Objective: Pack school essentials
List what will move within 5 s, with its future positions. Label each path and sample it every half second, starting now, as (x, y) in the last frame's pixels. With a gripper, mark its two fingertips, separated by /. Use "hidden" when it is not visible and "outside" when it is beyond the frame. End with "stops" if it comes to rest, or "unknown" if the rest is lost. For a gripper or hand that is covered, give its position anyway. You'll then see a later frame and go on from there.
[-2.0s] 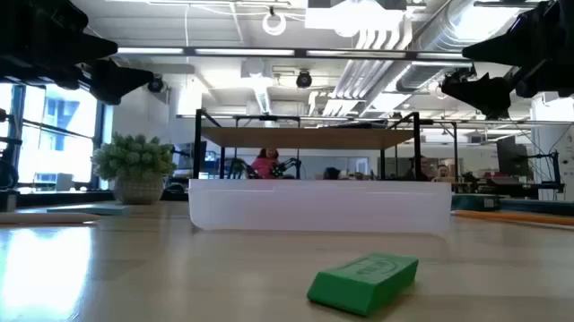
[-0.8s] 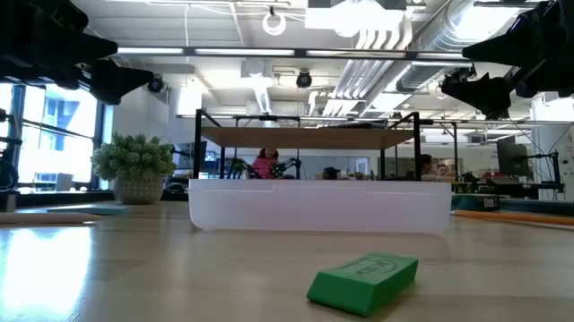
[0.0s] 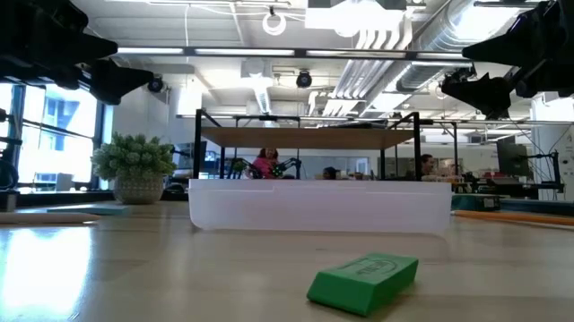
orange pencil with pink eraser cap: (527, 218) (527, 218) (527, 218) (527, 218) (527, 218) (527, 218) (527, 218) (527, 218) (527, 218) (527, 218) (516, 203)
robot's right gripper: (459, 57)/(440, 93) (459, 57)/(440, 93) (455, 55)/(440, 93) (457, 43)/(440, 84) (459, 45)/(459, 91) (467, 86)/(489, 129) (479, 161)/(522, 183) (491, 203)/(522, 212) (516, 225)/(533, 227) (531, 228)/(534, 228) (519, 208)/(519, 208)

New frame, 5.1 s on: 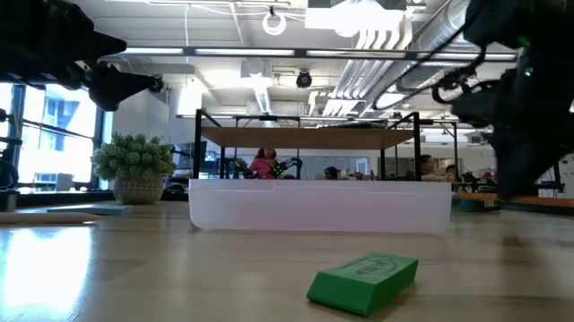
orange pencil with pink eraser cap: (513, 199) (386, 98) (329, 116) (331, 165) (333, 186) (334, 207) (335, 224) stops
robot's left gripper: (152, 77)/(124, 43) (152, 77)/(124, 43) (152, 77)/(124, 43) (152, 77)/(124, 43) (152, 77)/(124, 43) (151, 78)/(124, 42) (149, 50)/(121, 7) (154, 61)/(129, 25) (141, 83)/(108, 44) (78, 123)/(14, 81) (34, 167)/outside
robot's right gripper: (500, 199)/(501, 199) (369, 94)/(370, 94) (317, 118)/(317, 118) (323, 168)/(324, 169) (330, 170)/(332, 173) (327, 153)/(335, 163) (330, 120)/(336, 121) (369, 108)/(373, 104) (403, 112)/(410, 109) stops

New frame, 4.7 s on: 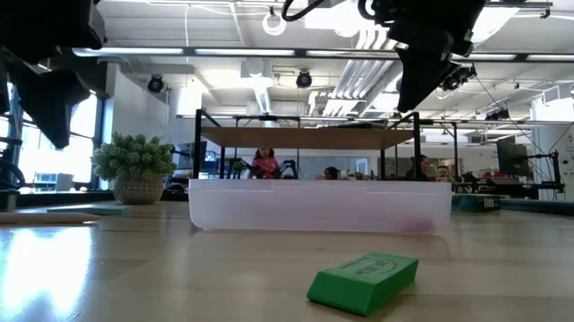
beige click pen: (16, 218) (16, 218) (16, 218) (15, 218) (11, 219) (12, 221) (16, 222) (17, 223) (18, 222) (20, 222) (76, 188)
robot's left gripper: (58, 140)/outside (22, 179)/outside (7, 200)/outside outside outside outside (20, 188)/(20, 188) (16, 190)/outside (40, 213)/outside (33, 238)/(13, 241) (30, 234)/(26, 234)

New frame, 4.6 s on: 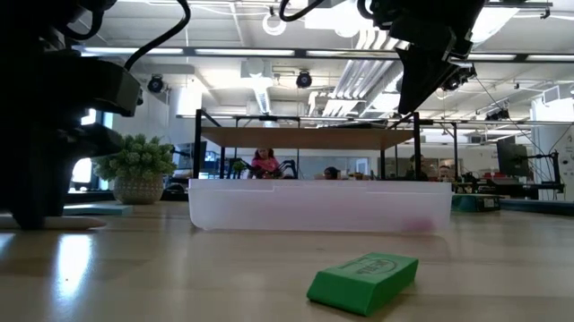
beige click pen: (21, 222) (90, 179) (159, 137) (228, 95) (129, 208) (118, 249) (122, 256) stops
robot's left gripper: (28, 239)/(14, 241) (35, 230)/(32, 231) (101, 168)/(99, 168) (244, 78)/(244, 77) (261, 104)/(261, 104) (199, 112)/(190, 105) (185, 89)/(157, 50) (206, 13)/outside (218, 88)/(188, 57) (218, 183)/(184, 183) (188, 243)/(152, 265)

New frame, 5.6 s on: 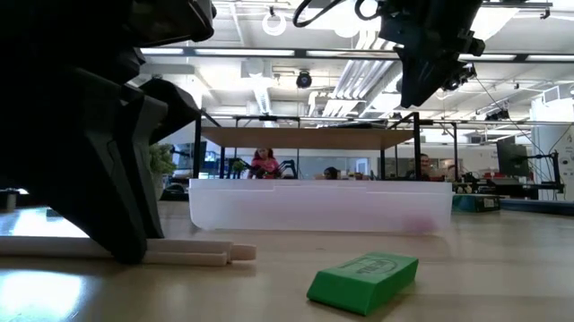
beige click pen: (106, 249) (119, 247) (119, 252) (118, 253) (118, 253) (120, 252) (126, 248) stops
robot's left gripper: (123, 273)/(120, 275) (150, 248)/(149, 249) (210, 133)/(210, 133) (220, 89)/(172, 51) (215, 210)/(160, 218) (193, 285)/(161, 308) (185, 291)/(180, 295) (227, 183)/(227, 183) (188, 193)/(162, 197) (162, 114)/(121, 102) (135, 122)/(96, 116)
robot's right gripper: (404, 107)/(415, 106) (405, 107)/(415, 106) (405, 108)/(416, 106) (404, 107)/(415, 106) (402, 107)/(413, 106) (402, 107)/(413, 106) (403, 108)/(415, 107) (404, 108)/(415, 107) (412, 105)/(421, 105) (452, 92)/(461, 95) outside

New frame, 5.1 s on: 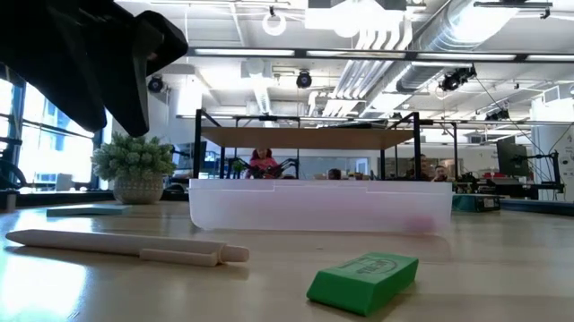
dark pencil with orange eraser cap: hidden hidden hidden hidden hidden hidden (514, 161) (413, 121) (361, 143) (333, 184) (337, 224)
robot's left gripper: (134, 122)/(95, 116) (136, 123)/(97, 118) (136, 123)/(97, 117) (140, 119)/(102, 112) (138, 120)/(98, 112) (116, 118)/(74, 113) (98, 115)/(59, 113) (69, 126)/(31, 128) (38, 120)/outside (52, 124)/(18, 128) (31, 128)/outside
robot's right gripper: outside outside outside outside outside outside outside (377, 117)/(377, 117) (360, 145)/(360, 145) (369, 168)/(370, 168) (361, 159)/(367, 161)

